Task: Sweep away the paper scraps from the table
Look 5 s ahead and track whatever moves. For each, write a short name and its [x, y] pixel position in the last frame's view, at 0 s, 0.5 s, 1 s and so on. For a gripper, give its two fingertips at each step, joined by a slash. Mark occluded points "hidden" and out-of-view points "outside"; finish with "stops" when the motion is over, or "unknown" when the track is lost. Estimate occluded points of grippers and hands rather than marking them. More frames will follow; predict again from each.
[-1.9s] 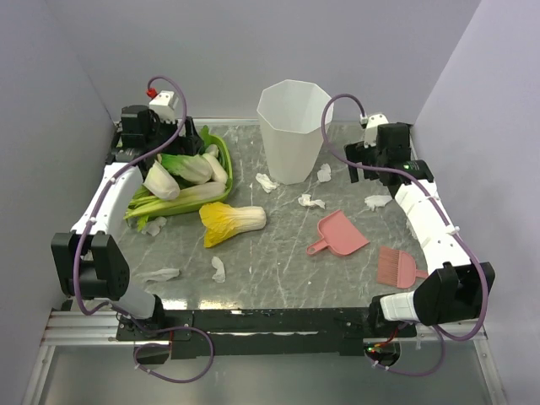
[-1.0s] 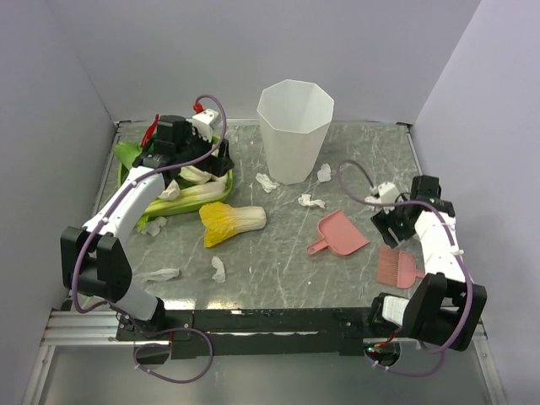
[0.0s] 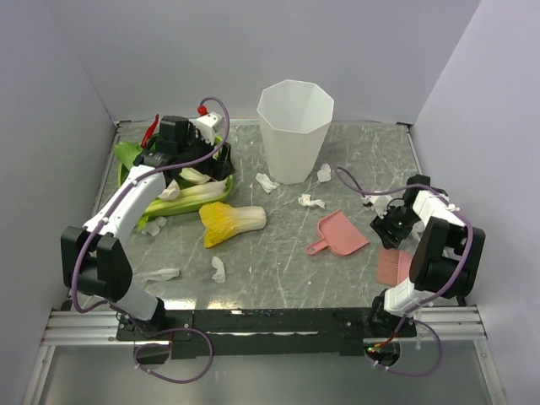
pink hand brush: [400, 268] [399, 268] [390, 264] [388, 229] [362, 188] [299, 160] [274, 155] [266, 156] [250, 143] [244, 135] [252, 138]
robot's left gripper: [214, 158]/[235, 171] [210, 156]/[232, 170] [211, 157]/[232, 171] [228, 164]/[244, 183] [239, 143]/[251, 169] [261, 132]/[270, 156] [264, 133]/[271, 151] [269, 142]/[269, 142] [240, 122]/[240, 122] [240, 121]/[240, 121] [227, 99]/[230, 111]
robot's right gripper: [384, 247]/[392, 236] [384, 250]/[389, 241] [381, 248]/[381, 248] [387, 228]/[387, 228] [358, 151]/[358, 151] [298, 143]/[298, 143] [269, 136]/[269, 136] [264, 139]/[271, 122] [288, 144]/[295, 130] [271, 156]/[275, 145] [281, 152]/[281, 152]

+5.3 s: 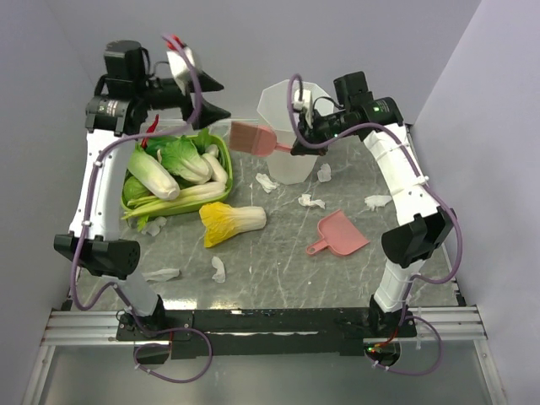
pink hand brush: [257, 140] [250, 157] [247, 152] [244, 146] [243, 146] [244, 149] [246, 149] [287, 133] [368, 132] [402, 170] [403, 184]
robot's left gripper: [225, 90]/[232, 114] [248, 146]/[248, 162] [239, 150]/[240, 150] [238, 137]/[238, 137] [238, 137]/[238, 138] [240, 141]/[240, 141] [240, 141]/[240, 141] [234, 135]/[240, 146] [267, 185]/[272, 205] [305, 226]/[311, 245] [315, 241]/[324, 257]
robot's right gripper: [290, 152]/[290, 152] [281, 160]/[281, 160] [284, 148]/[291, 126] [279, 132]/[284, 118] [268, 132]/[269, 123] [264, 137]/[265, 133] [265, 139]/[265, 139] [287, 133]/[288, 132] [395, 144]/[396, 143] [410, 177]/[412, 177] [412, 191]/[414, 191]

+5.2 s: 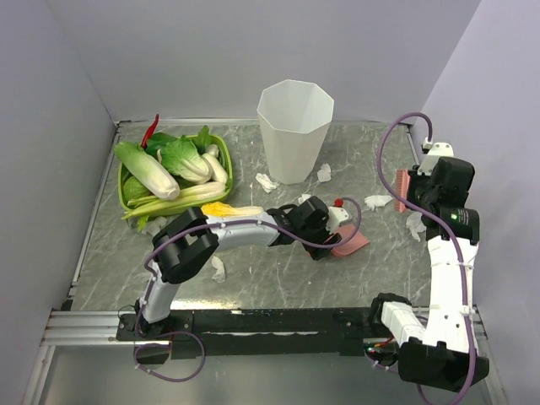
pink hand brush: [403, 190] [400, 187] [397, 184] [376, 190] [329, 207] [261, 226] [197, 246] [249, 242] [256, 236] [187, 252] [183, 264]
pink dustpan: [341, 235] [332, 233] [323, 230] [297, 219] [244, 198] [167, 182] [95, 167] [100, 164] [109, 163] [103, 161] [99, 159]
small twisted paper scrap: [219, 269] [219, 269] [219, 269] [219, 269] [219, 269] [219, 269] [219, 269] [255, 255] [279, 240] stops
long paper scrap: hidden hidden [159, 275] [159, 275] [159, 275] [159, 275] [159, 275] [159, 275] [159, 275] [159, 275] [175, 274]
robot's left gripper: [319, 240]/[328, 255] [315, 246]/[320, 254] [314, 246]/[317, 252] [276, 225]/[277, 232] [210, 208]/[214, 216] [138, 202]/[147, 206] [94, 203]/[105, 202] [96, 200]/[106, 199] [105, 196]/[115, 196] [100, 194]/[111, 193] [96, 196]/[106, 195]
robot's right gripper: [410, 192]/[412, 192] [408, 192]/[409, 192] [406, 192]/[407, 192] [394, 183]/[395, 182] [348, 207]/[348, 206] [265, 219]/[265, 218] [207, 234]/[207, 233] [245, 248]/[245, 247] [272, 231]/[272, 230] [173, 226]/[174, 225] [180, 251]/[181, 250]

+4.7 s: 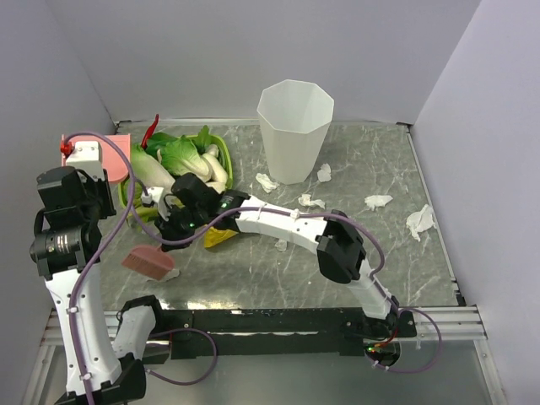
pink hand brush: [151, 261] [211, 263] [254, 244] [178, 238] [144, 238] [148, 238] [166, 241] [179, 234] [170, 220] [163, 231] [198, 260]
pink dustpan: [99, 159] [101, 159] [110, 157] [101, 154] [98, 153] [102, 153] [107, 154] [109, 154] [108, 154] [119, 150] [133, 148]
long paper scrap: [159, 275] [194, 272] [244, 264] [245, 264] [245, 264] [245, 264] [245, 264] [245, 264] [245, 264] [245, 264] [251, 259]
wide crumpled paper scrap: [154, 226] [154, 226] [154, 226] [154, 226] [155, 225] [163, 224] [171, 223] [172, 225] [171, 227] hidden hidden
robot's left gripper: [96, 195]/[106, 194] [99, 194]/[110, 194] [107, 192]/[117, 192] [99, 188]/[109, 187] [94, 188]/[105, 187] [100, 188]/[111, 187] [102, 186]/[112, 185] [106, 189]/[116, 188] [105, 189]/[115, 188] [115, 182]/[124, 181] [121, 179]/[130, 178]
robot's right gripper: [163, 248]/[163, 247] [235, 257]/[235, 256] [270, 239]/[270, 238] [180, 232]/[180, 231] [159, 236]/[158, 235] [157, 233]/[156, 232] [190, 252]/[189, 251] [195, 227]/[195, 226] [188, 210]/[188, 209] [175, 225]/[175, 224] [201, 256]/[200, 255]

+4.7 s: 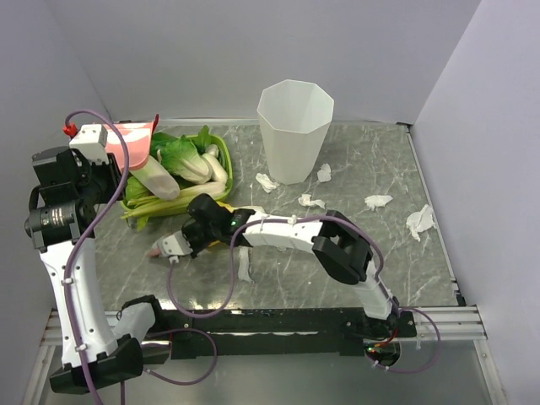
pink hand brush: [165, 247] [230, 272] [288, 264] [325, 239] [323, 207] [330, 207] [333, 207] [335, 198] [330, 194] [310, 209] [308, 226]
pink dustpan: [124, 149] [142, 147] [192, 178] [241, 223] [257, 263] [263, 259] [267, 257] [265, 259] [263, 258] [265, 253] [272, 246]
small twisted paper scrap: [280, 239] hidden hidden [286, 230] [286, 230] [287, 230] [288, 230] [288, 230] [287, 229] [285, 231] [279, 245]
long paper scrap: [245, 264] [257, 254] [286, 244] [311, 237] stops
curled paper scrap: [311, 202] [311, 202] [311, 202] [311, 202] [311, 202] [311, 202] [311, 202] [311, 202] [308, 204] [291, 215] [285, 233]
robot's left gripper: [117, 181]/[126, 180] [128, 176]/[137, 176] [170, 185]/[177, 189] [210, 238]/[212, 246] [227, 258]/[228, 266] [234, 264]/[236, 271] [233, 260]/[237, 271] [228, 267]/[230, 273] [226, 265]/[228, 271] [229, 258]/[232, 264] [236, 251]/[239, 257]
robot's right gripper: [181, 242]/[181, 241] [238, 270]/[237, 269] [340, 259]/[339, 258] [334, 241]/[335, 239] [333, 205]/[334, 204] [340, 206]/[341, 205] [343, 206]/[344, 206] [341, 196]/[342, 195] [335, 190]/[336, 189] [311, 209]/[311, 208] [317, 220]/[317, 219]

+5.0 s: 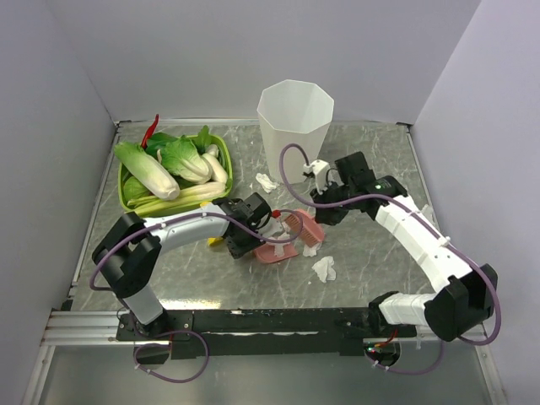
pink hand brush: [307, 227] [336, 209] [312, 223] [304, 226] [295, 197] [273, 172] [265, 174] [291, 197] [317, 216] [310, 222] [302, 224]
pink dustpan: [273, 246] [268, 248] [275, 249] [280, 249] [271, 255] [260, 262] [255, 262] [256, 260] [265, 253] [274, 252] [282, 247]
small twisted paper scrap: [279, 245] [274, 251] [275, 254] [276, 254] [267, 261] [257, 269] [253, 270] [253, 268] [262, 261] [270, 260] [279, 257]
long paper scrap: [312, 241] [313, 240] [291, 245] [285, 248] [277, 256] [267, 264] [263, 264] [263, 263] [272, 256] [281, 255] [287, 252]
curled paper scrap: [284, 233] [293, 237] [286, 238] [283, 240] [273, 250] [263, 258] [259, 258] [259, 257] [269, 249] [277, 247] [282, 244]
folded paper scrap: [267, 182] [267, 182] [267, 182] [267, 182] [267, 182] [267, 182] [271, 187] [296, 214] [309, 230] [297, 235] [289, 239]
robot's left gripper: [236, 251]/[239, 257] [231, 252]/[233, 258] [240, 252]/[242, 259] [241, 252]/[243, 259] [237, 252]/[238, 259] [220, 263]/[221, 270] [218, 261]/[218, 268] [217, 261]/[218, 268] [229, 254]/[231, 260] [238, 255]/[239, 261] [246, 250]/[248, 256]
robot's right gripper: [317, 219]/[317, 219] [342, 206]/[343, 205] [317, 220]/[318, 220] [316, 219]/[317, 219] [314, 189]/[314, 188] [275, 164]/[276, 163] [268, 165]/[269, 164] [305, 208]/[305, 207] [333, 208]/[334, 208] [317, 217]/[318, 217] [311, 215]/[312, 215]

